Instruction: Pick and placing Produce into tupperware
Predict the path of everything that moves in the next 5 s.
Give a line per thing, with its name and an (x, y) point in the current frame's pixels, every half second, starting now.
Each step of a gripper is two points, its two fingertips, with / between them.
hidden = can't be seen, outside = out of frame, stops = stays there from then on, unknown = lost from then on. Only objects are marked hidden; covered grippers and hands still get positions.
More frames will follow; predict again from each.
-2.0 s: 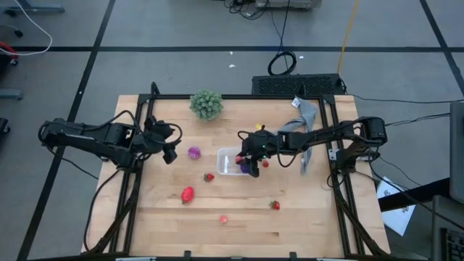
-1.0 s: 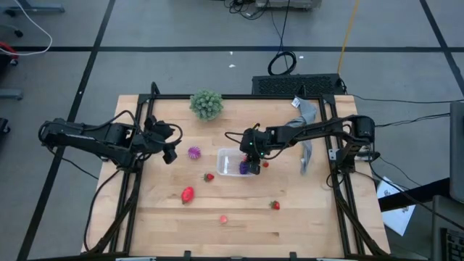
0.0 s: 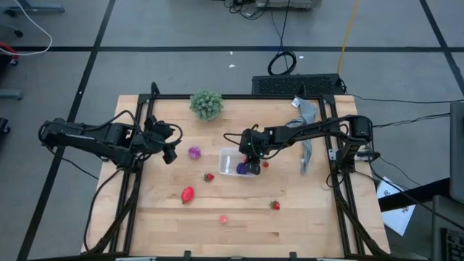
small pink peach: (246, 159) (246, 160) (248, 161) hidden hidden hidden hidden hidden hidden (255, 166) (255, 166)
robot's right gripper: (245, 162)/(245, 158) (244, 163)/(245, 158) (245, 165)/(246, 158) (246, 179)/(246, 171) (246, 173)/(245, 165) (246, 167)/(246, 159) (245, 166)/(245, 158) (244, 163)/(243, 156) (238, 161)/(237, 152) (265, 161)/(266, 153) (272, 167)/(274, 160)

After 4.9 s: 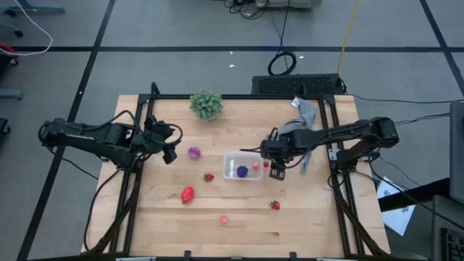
robot's right gripper: (273, 166)/(276, 158) (268, 168)/(271, 161) (266, 168)/(268, 161) stops

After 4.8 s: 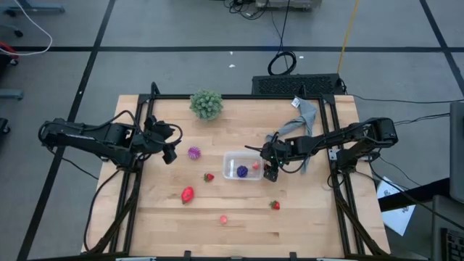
robot's right gripper: (264, 169)/(267, 161) (265, 171)/(269, 163) (264, 169)/(267, 161) (263, 168)/(267, 160) (264, 167)/(266, 162) (266, 166)/(268, 162) (266, 164)/(268, 161) (269, 162)/(271, 159) (272, 161)/(274, 158) (272, 162)/(275, 158) (280, 170)/(283, 165)

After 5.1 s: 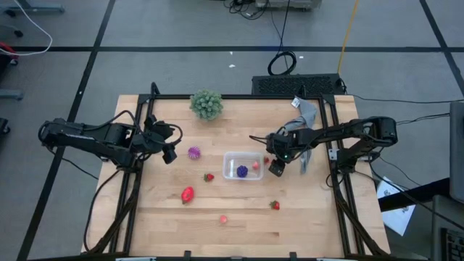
robot's right gripper: (281, 171)/(284, 165) (278, 168)/(280, 162) (273, 164)/(274, 158) (269, 164)/(270, 157) (267, 163)/(268, 156) (265, 164)/(266, 156) (264, 165)/(264, 157) stops

